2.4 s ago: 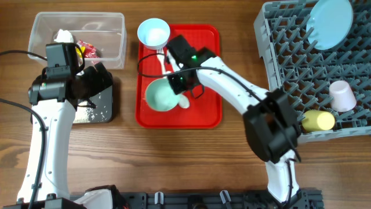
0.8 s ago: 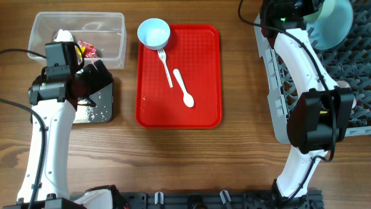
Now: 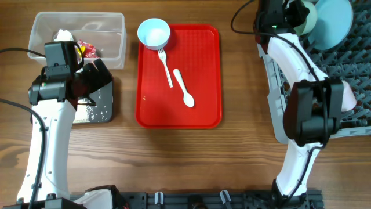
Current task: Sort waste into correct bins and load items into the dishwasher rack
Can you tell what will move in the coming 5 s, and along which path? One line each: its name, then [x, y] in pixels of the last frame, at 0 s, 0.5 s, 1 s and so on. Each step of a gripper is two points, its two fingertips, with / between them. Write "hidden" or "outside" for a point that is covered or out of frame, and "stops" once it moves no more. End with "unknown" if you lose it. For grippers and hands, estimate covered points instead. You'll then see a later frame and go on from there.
pale green bowl: [304, 18] [300, 16] [286, 24] [282, 25] [279, 25] stops
robot's left gripper: [79, 88]/[106, 72] [79, 88]/[106, 72] [79, 88]/[106, 72] [79, 88]/[106, 72] [79, 88]/[106, 72] [80, 90]/[106, 74] [83, 92]/[109, 77] [83, 94]/[109, 78] stops
robot's right gripper: [307, 10]/[308, 10] [301, 11]/[307, 8] [284, 4]/outside outside [243, 13]/outside [189, 46]/[210, 35] [166, 20]/[183, 21] [164, 34]/[175, 38] [161, 39]/[171, 43] [163, 36]/[171, 39] [165, 41]/[172, 43]

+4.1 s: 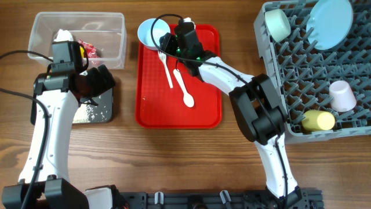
light blue bowl: [154, 34] [156, 34] [158, 35] [163, 40] [169, 44] hidden [322, 44] [315, 40] [311, 41] [309, 44] [305, 47]
white plastic fork: [165, 67] [165, 68] [166, 69] [168, 75] [170, 80] stops
robot's left gripper: [84, 96]/[110, 80] [84, 96]/[110, 80] [84, 96]/[110, 80] [83, 94]/[109, 79] [83, 93]/[109, 77] [83, 90]/[109, 74] stops
robot's right gripper: [161, 39]/[171, 43] [164, 38]/[171, 41] [167, 42]/[171, 44] [171, 45]/[171, 45] [222, 31]/[222, 31] [299, 34]/[299, 34] [334, 43]/[334, 43] [319, 41]/[319, 41] [322, 38]/[322, 38] [317, 42]/[317, 42] [306, 45]/[327, 37]

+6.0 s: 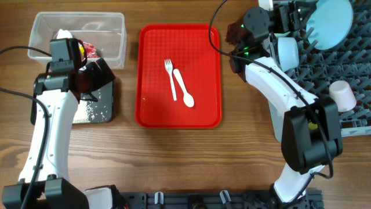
white plastic spoon: [184, 88] [184, 88] hidden hidden [184, 88] [184, 88] [184, 88] [185, 88] [186, 88] [228, 92] [271, 97]
white plastic fork: [170, 80] [170, 80] hidden hidden [170, 80] [170, 80] [169, 80] [164, 80] [158, 81] stops
robot's right gripper: [296, 7]/[316, 5] [290, 4]/[314, 7] [225, 31]/[240, 15] [180, 68]/[200, 53] [179, 60]/[196, 56] [179, 89]/[193, 84] [179, 95]/[190, 91] [183, 92]/[185, 91] [186, 90]/[188, 89] [232, 63]/[234, 63] [297, 88]/[300, 88]

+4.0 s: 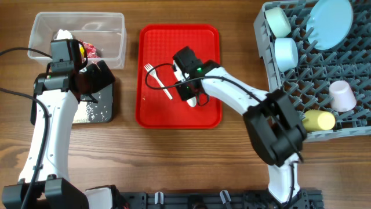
white plastic spoon: [186, 88] [228, 92] [271, 97] [293, 98] [288, 95] hidden [288, 95] stops
white plastic fork: [158, 81] [158, 81] [158, 81] [158, 81] [158, 81] [158, 81] [158, 81] [158, 81] [158, 81] [164, 82] [193, 70]
robot's right gripper: [186, 90]/[188, 89] [232, 63]/[234, 63] [297, 88]/[300, 88] [297, 98]/[302, 99] [286, 90]/[303, 93] [198, 70]/[212, 66] [158, 77]/[169, 70] [160, 85]/[170, 76] [169, 92]/[172, 88] [173, 93]/[174, 92] [191, 84]/[192, 84]

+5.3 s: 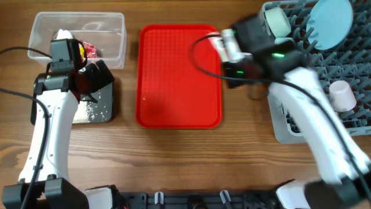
white plastic fork: [223, 51] [284, 72] hidden hidden [292, 93] [289, 94] [286, 95] [286, 95] [286, 95] hidden [286, 95]
robot's right gripper: [233, 75]/[235, 74] [306, 98]/[308, 98] [295, 119]/[297, 119] [295, 113]/[297, 113] [294, 106]/[296, 107] [279, 108]/[296, 110] [275, 102]/[294, 104] [269, 83]/[299, 81] [268, 101]/[303, 99] [271, 78]/[308, 73] [258, 107]/[291, 99]

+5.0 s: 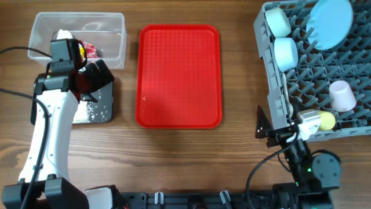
robot's left gripper: [81, 90]/[107, 74] [81, 90]/[107, 74] [81, 90]/[107, 74] [81, 90]/[107, 74] [74, 84]/[104, 68] [65, 98]/[96, 88] [94, 112]/[117, 104] [93, 113]/[120, 109] stops
robot's right gripper: [258, 107]/[291, 99] [250, 113]/[279, 105] stops

